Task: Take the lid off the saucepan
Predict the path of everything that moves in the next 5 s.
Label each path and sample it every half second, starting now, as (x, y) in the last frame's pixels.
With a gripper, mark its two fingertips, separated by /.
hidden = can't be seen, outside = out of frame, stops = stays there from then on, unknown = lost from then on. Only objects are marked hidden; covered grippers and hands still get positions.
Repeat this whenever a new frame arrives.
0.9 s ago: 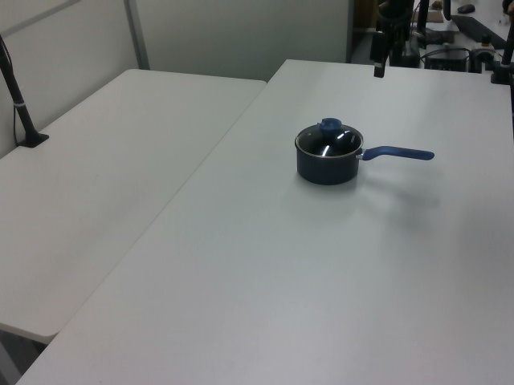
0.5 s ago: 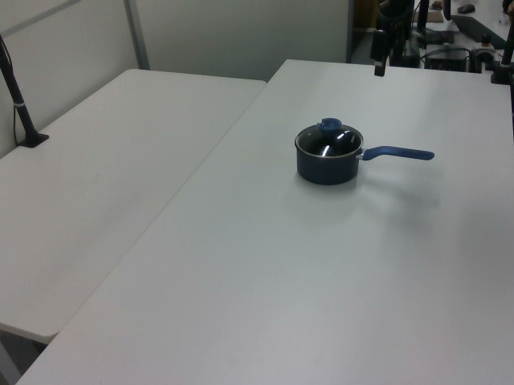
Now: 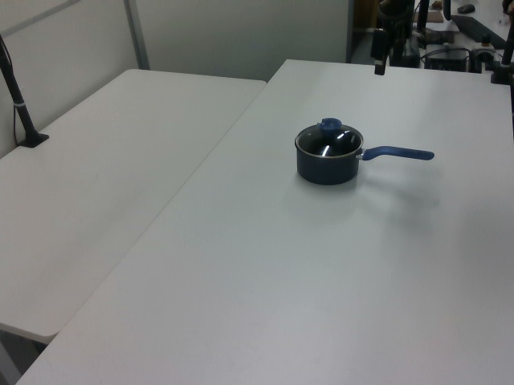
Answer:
gripper: (396, 62)/(380, 75) (393, 62)/(377, 74) (366, 77)/(349, 88) (342, 97)/(325, 109) (336, 113)/(319, 126) (330, 120)/(313, 133) (329, 121)/(313, 133) (327, 122)/(316, 135) (326, 125)/(318, 135) (330, 125)/(323, 136) (334, 120)/(326, 131)

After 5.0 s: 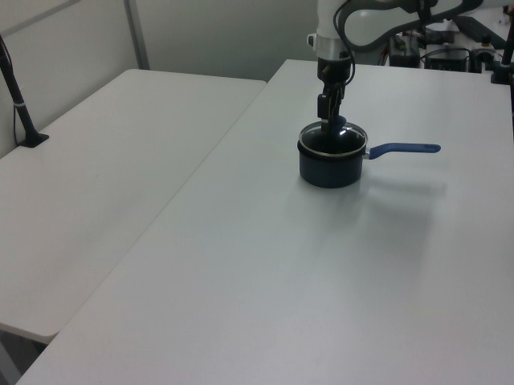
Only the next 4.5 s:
glass lid with blue knob: (333, 137) (342, 125) (366, 111) (393, 118) (400, 129) (398, 134) stops
gripper: (334, 120)/(326, 131) (341, 109)/(334, 119) (364, 91)/(358, 102) (390, 103)/(388, 113) (396, 116)/(395, 126) (396, 120)/(397, 131) (396, 116)/(396, 131) (390, 89)/(383, 102) (396, 79)/(386, 96) (396, 79)/(385, 95)

